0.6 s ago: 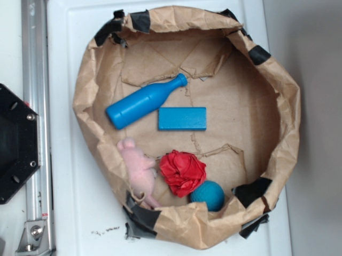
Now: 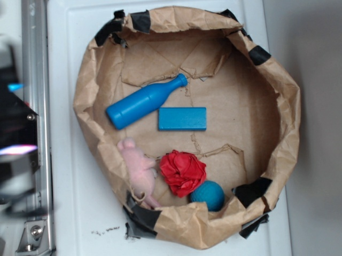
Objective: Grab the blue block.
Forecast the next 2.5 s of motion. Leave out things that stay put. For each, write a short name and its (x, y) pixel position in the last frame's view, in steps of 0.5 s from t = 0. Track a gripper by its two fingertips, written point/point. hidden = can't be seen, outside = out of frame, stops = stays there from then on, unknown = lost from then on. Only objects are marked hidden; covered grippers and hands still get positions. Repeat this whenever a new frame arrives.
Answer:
blue rectangular block: (182, 119) (182, 119) (182, 119) (182, 118) (178, 116) (172, 97)
blue plastic bottle: (145, 102) (145, 102) (145, 104) (143, 106) (136, 107) (140, 100)
crumpled red paper: (183, 173) (183, 173) (187, 175) (189, 177) (177, 175) (185, 170)
teal dimpled ball: (207, 197) (207, 197) (209, 196) (208, 198) (193, 209) (199, 203)
black robot gripper: outside (166, 144)/(168, 68) (179, 148)/(183, 82) (180, 151)/(184, 91) (193, 138)/(188, 98) (191, 112)/(181, 76)

